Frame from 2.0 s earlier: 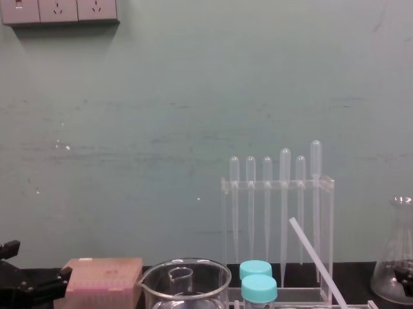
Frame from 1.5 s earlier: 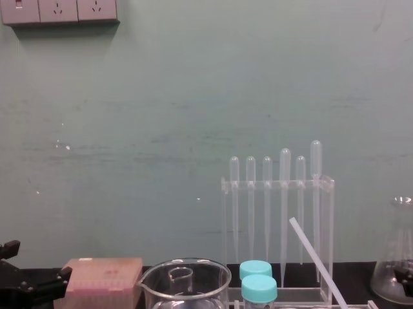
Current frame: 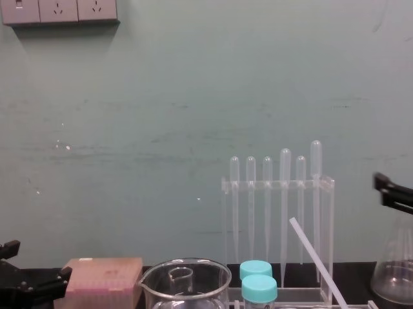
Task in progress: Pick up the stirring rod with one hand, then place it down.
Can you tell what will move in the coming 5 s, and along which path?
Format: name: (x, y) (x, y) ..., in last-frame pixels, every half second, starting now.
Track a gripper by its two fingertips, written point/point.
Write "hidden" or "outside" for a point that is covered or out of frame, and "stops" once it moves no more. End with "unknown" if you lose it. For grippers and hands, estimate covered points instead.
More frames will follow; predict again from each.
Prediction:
white stirring rod: (335, 290) (335, 290) (335, 290) (335, 290) (335, 290) (341, 288) (344, 275) (350, 207) (368, 178) (378, 187) (378, 188)
right black gripper: (376, 181)/(412, 169) (315, 226)/(352, 209) (290, 255)/(326, 238) (290, 257)/(325, 241) (296, 254)/(320, 242) (306, 251)/(318, 245) (311, 234)/(319, 231) (324, 158)/(332, 156) (349, 126)/(357, 123) (359, 137)/(368, 133) (359, 138)/(368, 134)

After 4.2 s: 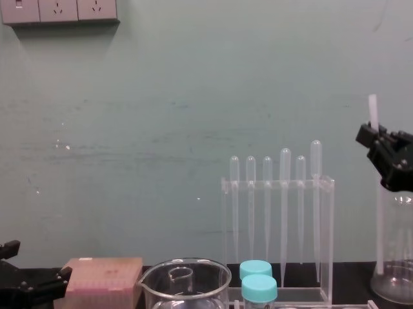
white stirring rod: (378, 185) (378, 189) (378, 188) (378, 188) (378, 187) (378, 187) (378, 187) (378, 187) (378, 188) (378, 190) (363, 211)
right black gripper: (359, 134)/(368, 131) (359, 138)/(368, 135) (359, 138)/(368, 134) (359, 138)/(368, 134) (359, 137)/(368, 133) (359, 137)/(368, 133) (359, 137)/(368, 133) (359, 137)/(368, 133) (358, 137)/(367, 133) (355, 136)/(365, 132) (338, 155)/(348, 152)

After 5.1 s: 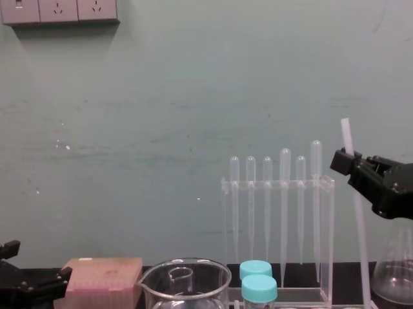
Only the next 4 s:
white stirring rod: (359, 216) (354, 233) (348, 253) (342, 274) (339, 285) (337, 289) stops
right black gripper: (334, 160)/(343, 156) (326, 180)/(335, 176) (318, 203)/(326, 199) (310, 226)/(318, 222) (305, 235)/(314, 228) (297, 236)/(316, 224) (296, 224)/(327, 207) (329, 178)/(369, 166) (381, 232)/(412, 218)

